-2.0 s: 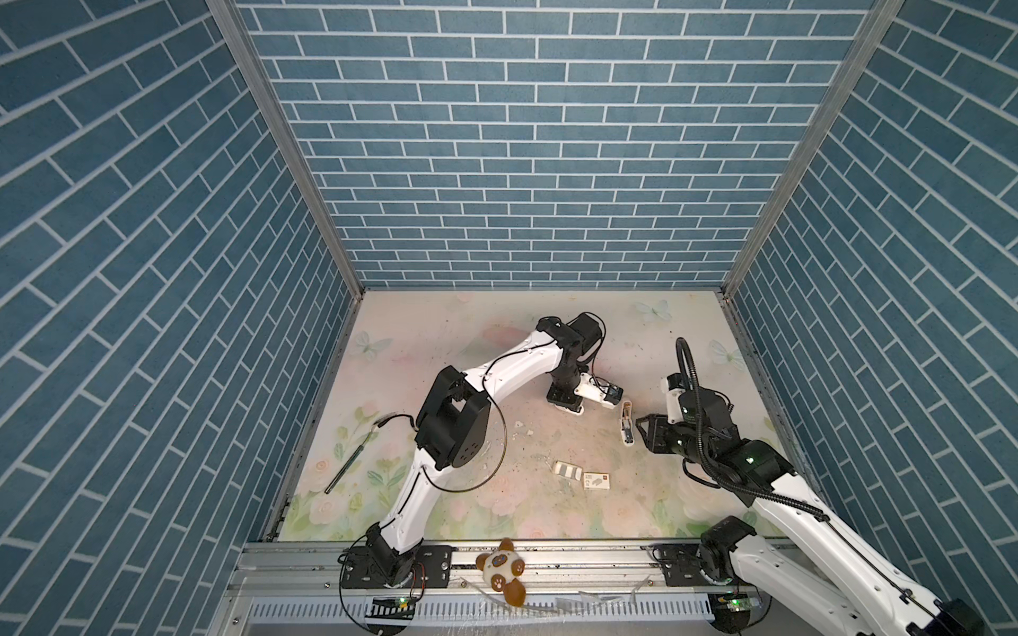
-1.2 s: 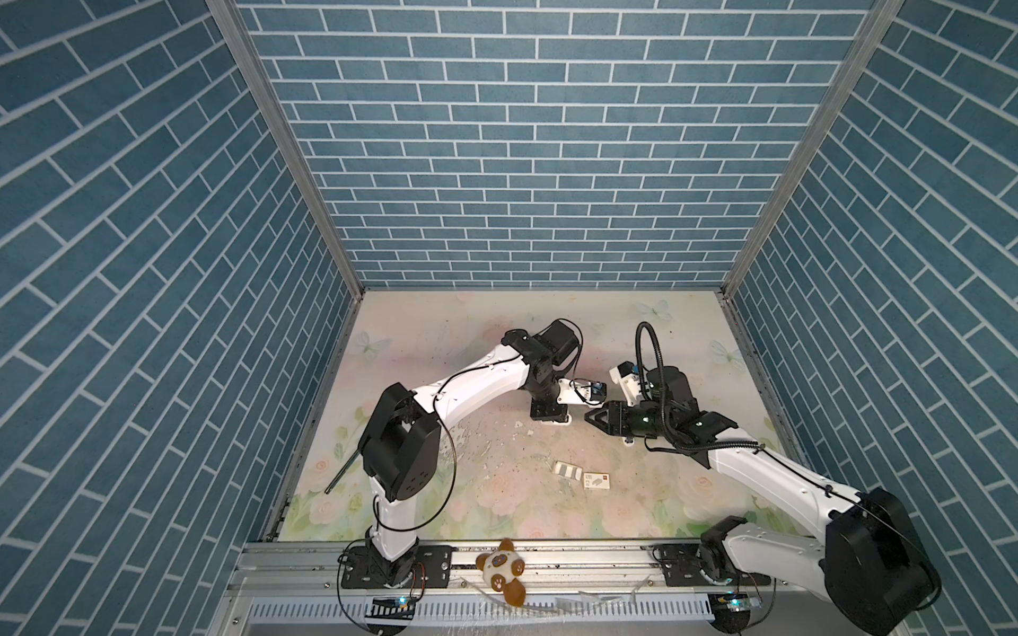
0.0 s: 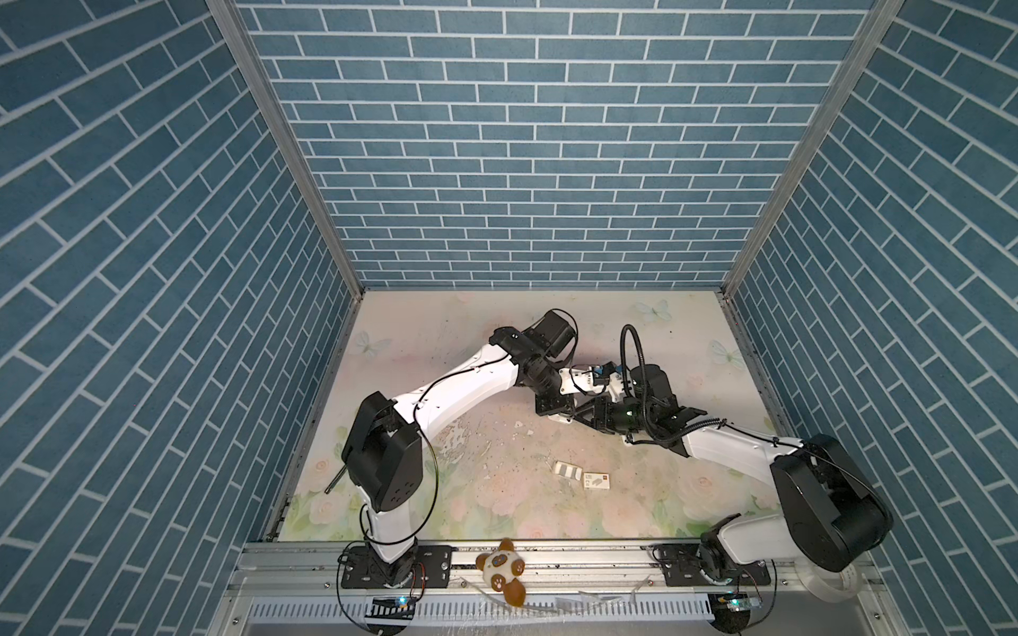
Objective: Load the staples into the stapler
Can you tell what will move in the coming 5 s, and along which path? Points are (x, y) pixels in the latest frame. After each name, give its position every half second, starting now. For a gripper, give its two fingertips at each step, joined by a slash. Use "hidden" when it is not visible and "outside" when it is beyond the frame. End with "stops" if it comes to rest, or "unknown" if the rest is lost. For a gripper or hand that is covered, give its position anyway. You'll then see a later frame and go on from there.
pink and white stapler: (558, 417) (562, 410) (547, 393) (562, 397) (568, 399) (573, 402) (573, 402) (572, 400) (576, 393) (574, 403) (574, 410)
robot's left gripper: (572, 402)/(572, 412) (578, 395)/(580, 405) (561, 376)/(564, 384) (575, 376)/(576, 382) (582, 378)/(583, 383) (585, 380)/(586, 384) (585, 379)/(586, 382) (583, 375)/(585, 385) (540, 347)/(550, 366) (480, 334)/(502, 358) (468, 342)/(494, 365)
robot's right gripper: (570, 415)/(576, 417) (564, 415)/(570, 417) (572, 403)/(581, 404) (573, 405)/(580, 401) (569, 408)/(575, 405) (563, 402)/(567, 399) (562, 399)/(564, 396) (561, 400)/(564, 398) (567, 396)/(572, 395) (569, 405)/(577, 403) (566, 413)/(575, 410)

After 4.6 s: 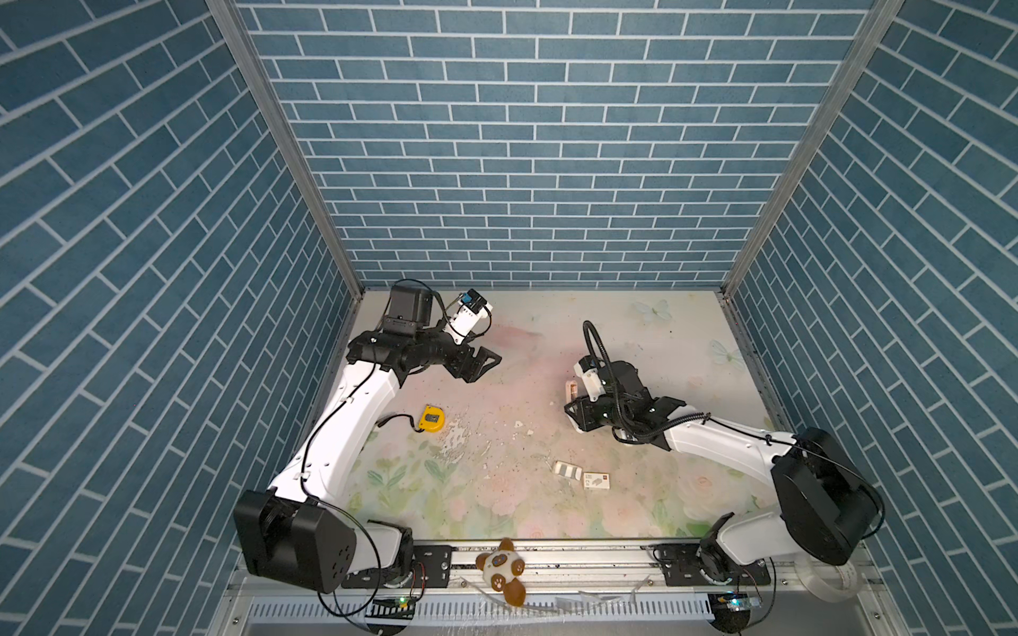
robot's left gripper: (475, 337)/(499, 360) (468, 342)/(494, 364) (468, 344)/(494, 366) (468, 345)/(495, 368) (456, 339)/(489, 360) (453, 326)/(489, 344) stops
robot's right gripper: (566, 409)/(574, 406) (566, 414)/(575, 411) (566, 416)/(575, 413) (565, 421)/(579, 416) (573, 411)/(587, 408) (575, 457)/(587, 456) (563, 463)/(573, 463) (559, 465)/(567, 466) stops

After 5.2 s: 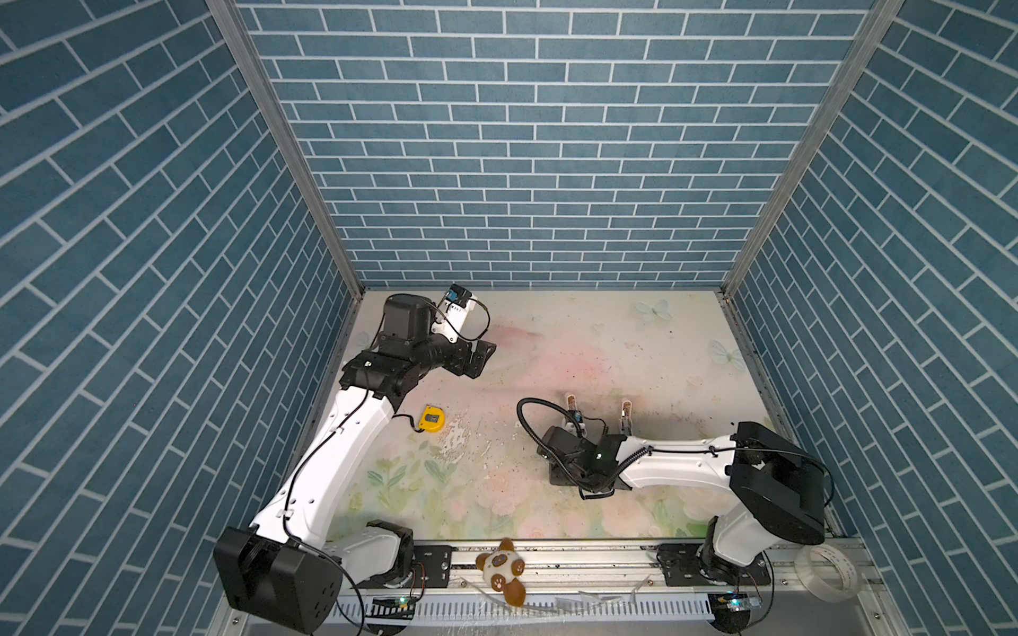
robot's right gripper: (556, 468)/(564, 468) (554, 467)/(561, 467) (556, 467)/(560, 467) (555, 468)/(562, 467) (556, 468)/(561, 467) (561, 465)/(565, 464) (561, 443)/(565, 441) (582, 413)/(586, 413) (576, 415)/(579, 413) stops

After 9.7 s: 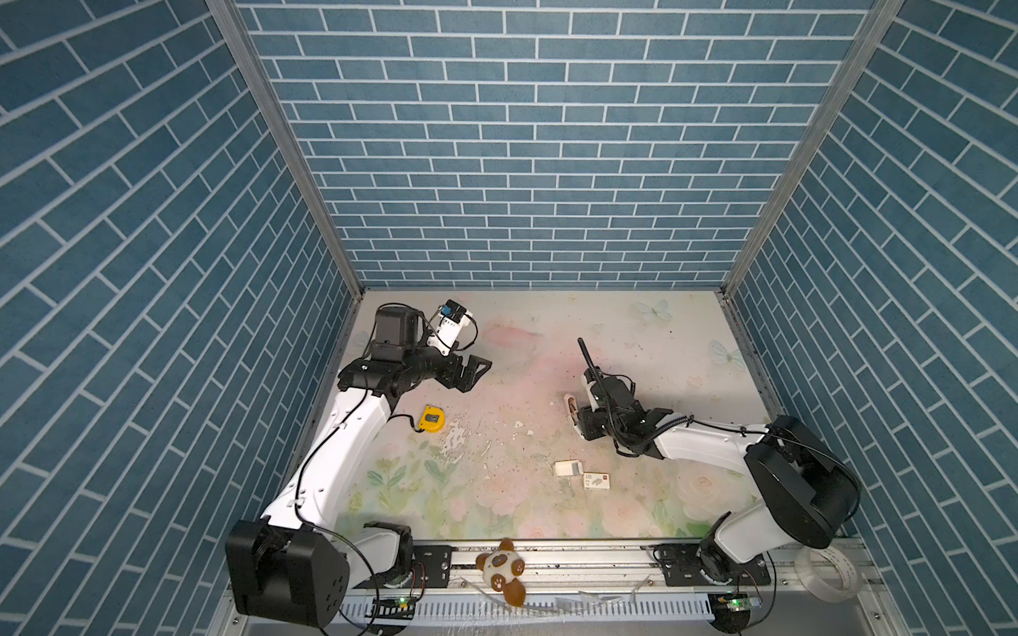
robot's right gripper: (578, 415)/(589, 412) (579, 418)/(589, 415) (579, 418)/(589, 415) (580, 415)/(590, 412) (581, 421)/(590, 418) (579, 422)/(589, 419) (580, 414)/(592, 410) (581, 431)/(594, 425) (585, 430)/(596, 425) (569, 472)/(578, 467) (559, 469)/(565, 467)

